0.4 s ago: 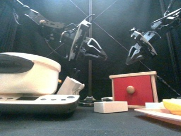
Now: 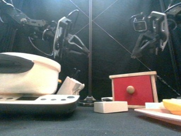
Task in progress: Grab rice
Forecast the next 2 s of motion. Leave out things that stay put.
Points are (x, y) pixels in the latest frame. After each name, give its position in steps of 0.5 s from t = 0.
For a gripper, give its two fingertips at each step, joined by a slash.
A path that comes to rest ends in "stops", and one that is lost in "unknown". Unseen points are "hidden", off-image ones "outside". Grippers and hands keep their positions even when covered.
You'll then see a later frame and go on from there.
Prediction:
left gripper: (89, 54)/(89, 56) (70, 49)/(69, 51) (62, 50)/(61, 52) (57, 52)/(56, 54) (57, 52)/(56, 54)
right gripper: (132, 57)/(134, 58) (160, 78)/(163, 78) (163, 88)/(172, 89) (165, 98)/(178, 99) (165, 103)/(179, 104)

